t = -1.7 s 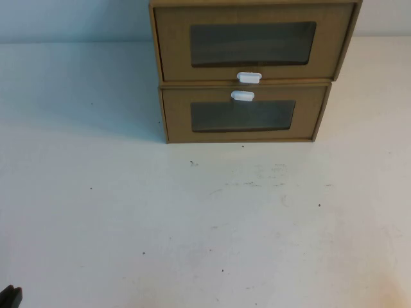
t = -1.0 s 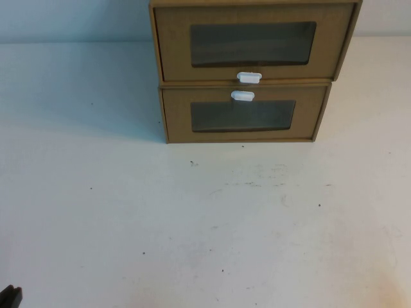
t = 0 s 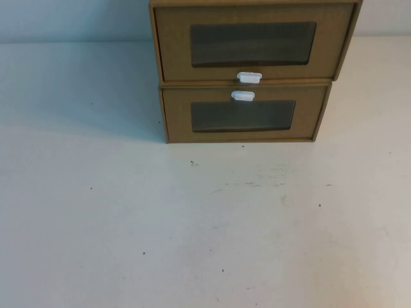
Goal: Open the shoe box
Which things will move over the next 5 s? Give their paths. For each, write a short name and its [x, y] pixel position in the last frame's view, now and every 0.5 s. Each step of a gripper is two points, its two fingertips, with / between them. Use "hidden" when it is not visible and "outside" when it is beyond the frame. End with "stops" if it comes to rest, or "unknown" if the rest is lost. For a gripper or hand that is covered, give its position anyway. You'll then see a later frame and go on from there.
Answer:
brown cardboard shoe box drawer with window and white handle: [254, 44] [254, 44] [254, 44] [254, 44] [255, 49] [256, 53] [256, 53] [258, 54] [261, 55] stops
left gripper: outside outside outside outside outside outside [199, 0]/[196, 2] [208, 0]/[205, 4] [217, 1]/[215, 6] [221, 1]/[219, 7] [222, 1]/[220, 7]
right gripper: outside outside outside outside [340, 116]/[366, 88] [314, 112]/[333, 85] [271, 105]/[279, 80] [267, 103]/[274, 78] [264, 101]/[270, 76] [258, 102]/[262, 81] [253, 99]/[256, 82]

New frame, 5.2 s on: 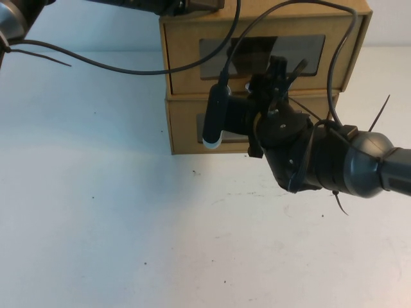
brown cardboard shoe box drawer with window and white handle: [261, 55] [261, 55] [261, 55] [260, 55] [265, 68] [268, 79] [267, 87] [266, 94] [268, 97] [272, 95] [266, 98]
left gripper: [222, 1]/[220, 7] [225, 0]/[222, 6] [227, 0]/[223, 4] [230, 0]/[225, 3] [217, 0]/[211, 2] [208, 0]/[202, 2] [207, 0]/[201, 2] [206, 0]/[200, 1] [205, 0]/[199, 1] outside outside
right gripper: [251, 96]/[254, 80] [251, 94]/[254, 80] [250, 93]/[253, 81] [250, 92]/[253, 81] [255, 124]/[259, 115] [258, 150]/[261, 141] [256, 166]/[260, 157] [254, 182]/[258, 173] [250, 194]/[260, 168] [255, 204]/[287, 132] [277, 191]/[324, 106]

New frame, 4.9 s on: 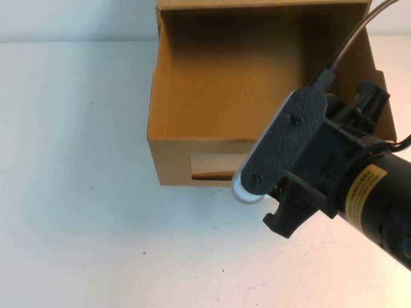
left gripper: outside outside outside outside outside [13, 235]/[22, 240] [3, 242]/[13, 244] [5, 270]/[15, 272] [4, 283]/[13, 286] stops

